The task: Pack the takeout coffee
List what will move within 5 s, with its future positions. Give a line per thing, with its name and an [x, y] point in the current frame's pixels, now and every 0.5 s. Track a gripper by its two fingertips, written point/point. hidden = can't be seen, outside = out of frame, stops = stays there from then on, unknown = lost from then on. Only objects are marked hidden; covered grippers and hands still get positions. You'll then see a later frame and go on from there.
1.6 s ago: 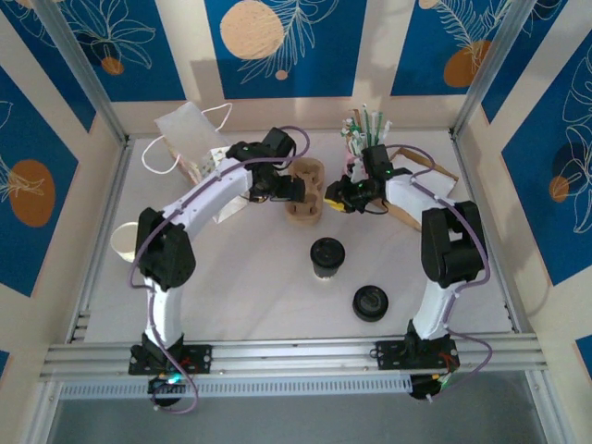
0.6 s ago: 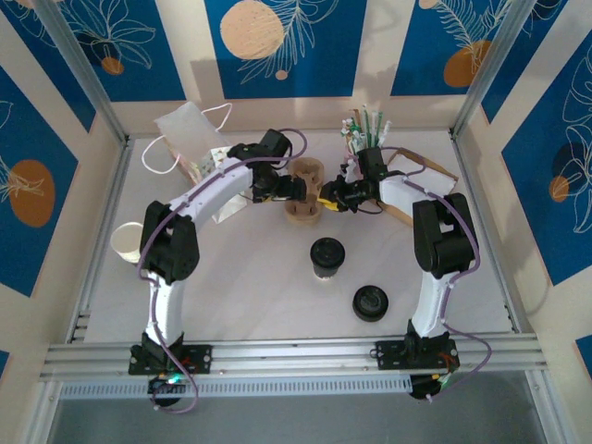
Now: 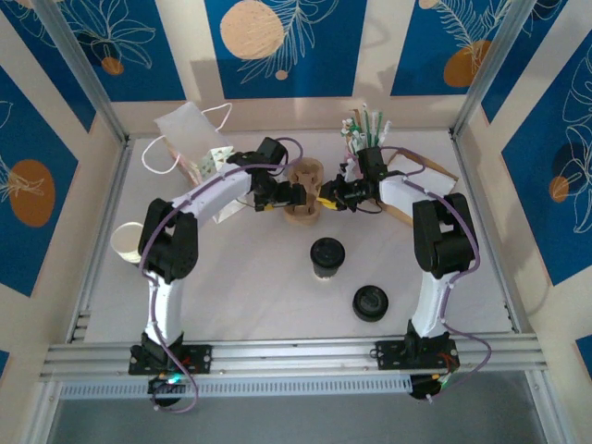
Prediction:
brown pulp cup carrier: [303, 190] [302, 190] [301, 189] [300, 189] [302, 190] [303, 192] [305, 192] [307, 190] [307, 189] [306, 179] [307, 177]
robot's left gripper: [275, 208]/[301, 204] [277, 207]/[303, 203] [280, 207]/[305, 203] [281, 209]/[306, 204] [272, 200]/[297, 193] [270, 201]/[295, 193] [271, 204]/[296, 195] [275, 202]/[298, 193] [271, 204]/[293, 193] [268, 191]/[283, 176] [276, 176]/[285, 160]
robot's right gripper: [317, 198]/[320, 202] [315, 197]/[318, 200] [313, 197]/[316, 200] [314, 199]/[315, 199] [314, 201]/[314, 201] [314, 196]/[314, 197] [321, 202]/[321, 202] [321, 196]/[321, 196] [321, 194]/[321, 194] [322, 186]/[322, 186] [327, 180]/[327, 180]

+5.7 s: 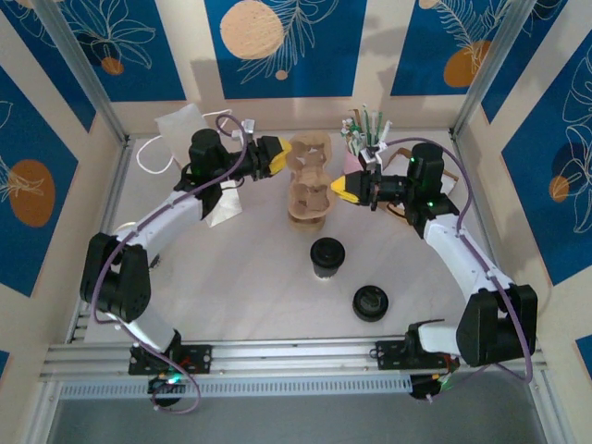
brown pulp cup carrier: [309, 175] [309, 176] [308, 184] [311, 192] [317, 196] stops
robot's left gripper: [291, 156]/[292, 148] [292, 152]/[292, 150] [293, 157]/[293, 156] [294, 166]/[295, 165] [301, 170]/[302, 170] [300, 169]/[301, 169] [300, 169]/[301, 169] [300, 170]/[301, 169] [300, 170]/[301, 170] [300, 170]/[302, 169] [291, 174]/[308, 166]
robot's right gripper: [332, 186]/[332, 187] [332, 190]/[332, 190] [333, 193]/[333, 199] [331, 197]/[342, 205] [316, 208]/[333, 211] [313, 202]/[328, 204] [309, 198]/[325, 200] [311, 196]/[328, 198] [309, 195]/[323, 197] stops

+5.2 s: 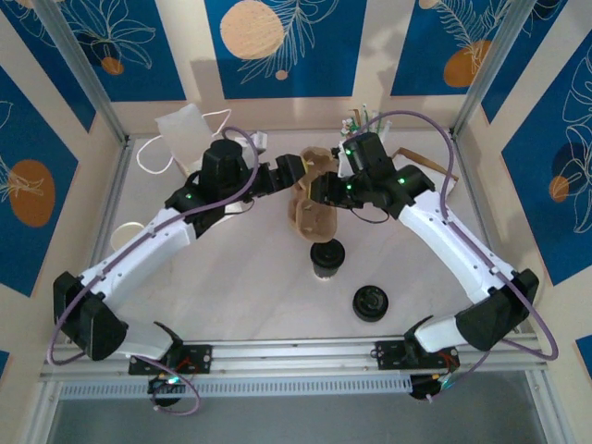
brown pulp cup carrier: [317, 194] [325, 192] [331, 191] [333, 193] [334, 194] [328, 193] [308, 191] [282, 185] [265, 192] [267, 202] [279, 204]
white patterned paper bag: [199, 165] [199, 165] [199, 165] [199, 165] [201, 165] [214, 184] [237, 205] [251, 209] [254, 207] [262, 205] [270, 207]
robot's left gripper: [285, 176]/[307, 167] [206, 143]/[233, 134] [166, 157]/[187, 150] [160, 152]/[176, 145] [172, 154]/[172, 154] [190, 163]/[190, 163] [221, 195]/[221, 195] [233, 200]/[233, 200] [233, 199]/[233, 199] [239, 200]/[239, 200] [249, 201]/[249, 201]
robot's right gripper: [313, 193]/[324, 195] [324, 190]/[335, 192] [328, 188]/[338, 190] [329, 191]/[339, 194] [330, 192]/[340, 195] [324, 195]/[334, 197] [311, 193]/[319, 195] [281, 180]/[289, 185] [265, 188]/[271, 195] [269, 199]/[274, 207] [285, 197]/[289, 206]

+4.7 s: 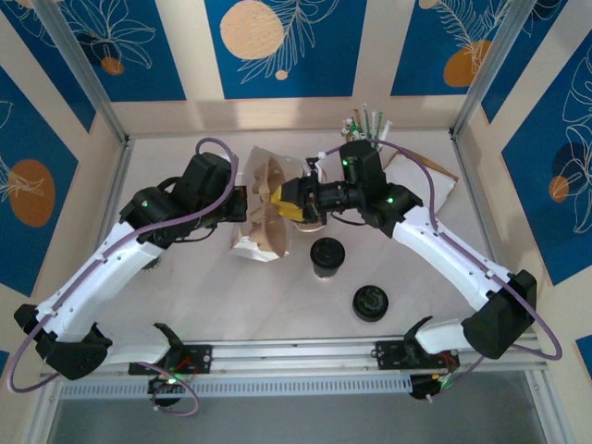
brown pulp cup carrier: [269, 205] [283, 203] [287, 202] [293, 200] [292, 200] [292, 201] [294, 202] [296, 203] [294, 206] [290, 211] [286, 216]
white patterned paper bag: [265, 204] [271, 209] [274, 213] [276, 216] [275, 216] [275, 217] [276, 219] [276, 222] [271, 224] [261, 227] [252, 229]
robot's left gripper: [242, 199]/[242, 199] [254, 204]/[254, 204] [259, 210]/[259, 210] [260, 212]/[260, 212] [263, 212]/[263, 212] [264, 213]/[264, 213] [266, 213]/[266, 213] [269, 216]/[269, 216] stops
robot's right gripper: [273, 201]/[277, 208] [289, 196]/[293, 205] [291, 195]/[296, 203] [297, 192]/[301, 201] [298, 189]/[302, 199] [298, 190]/[303, 199] [299, 187]/[303, 196] [303, 189]/[307, 199] [306, 191]/[310, 200] [300, 205]/[305, 213] [288, 212]/[295, 219]

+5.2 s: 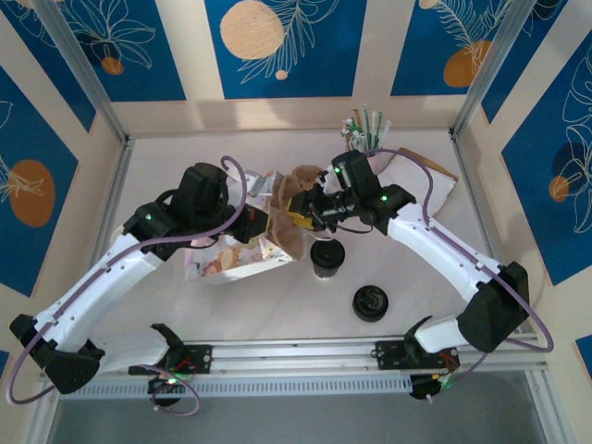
brown pulp cup carrier: [284, 218] [279, 223] [275, 228] [270, 232] [270, 233] [274, 235] [277, 239] [277, 244] [276, 245] [274, 241] [273, 240]
white patterned paper bag: [248, 230] [260, 225] [272, 220] [277, 221] [277, 225] [278, 228] [278, 234] [275, 243] [274, 246] [274, 242] [272, 241]
robot's left gripper: [269, 219]/[269, 219] [261, 211]/[261, 211] [263, 213]/[263, 213] [255, 226]/[255, 226] [250, 225]/[250, 225] [250, 224]/[250, 224] [233, 218]/[257, 231] [218, 213]/[246, 223] [207, 211]/[239, 223] [226, 226]/[253, 239] [242, 231]/[255, 237]
robot's right gripper: [287, 213]/[293, 219] [293, 217]/[299, 222] [290, 225]/[297, 231] [293, 221]/[303, 225] [310, 218]/[331, 225] [307, 218]/[315, 219] [305, 220]/[306, 220] [300, 220]/[301, 220] stops

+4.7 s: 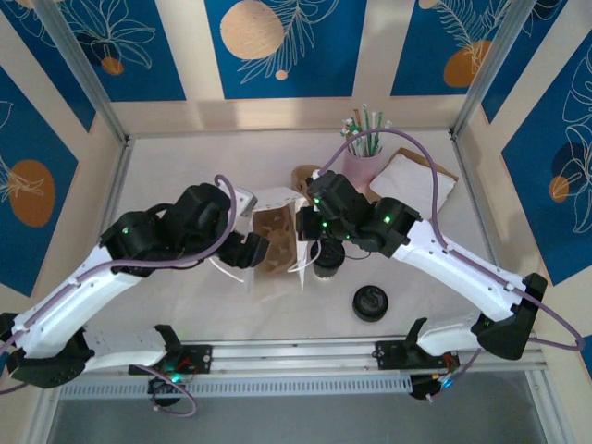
brown pulp cup carrier: [274, 240] [273, 240] [272, 241] [269, 242] [255, 244] [256, 245] [267, 246] [275, 241] stops
white patterned paper bag: [274, 241] [271, 241] [268, 241] [264, 242] [257, 243] [256, 244] [267, 246] [275, 243] stops
robot's left gripper: [236, 229]/[264, 244] [254, 231]/[254, 231] [248, 223]/[248, 223] [241, 222]/[241, 222] [230, 225]/[230, 225] [242, 237]/[242, 237] [241, 234]/[241, 234] [243, 233]/[243, 233] [244, 234]/[244, 234] [248, 234]/[248, 234] [249, 234]/[249, 234]
robot's right gripper: [299, 221]/[300, 221] [295, 222]/[298, 222] [328, 225]/[347, 224] [268, 263]/[278, 256] [266, 272]/[276, 269] [284, 268]/[296, 267] [304, 260]/[321, 257] [263, 273]/[276, 268] [291, 271]/[305, 271] [296, 271]/[311, 272] [295, 263]/[309, 265]

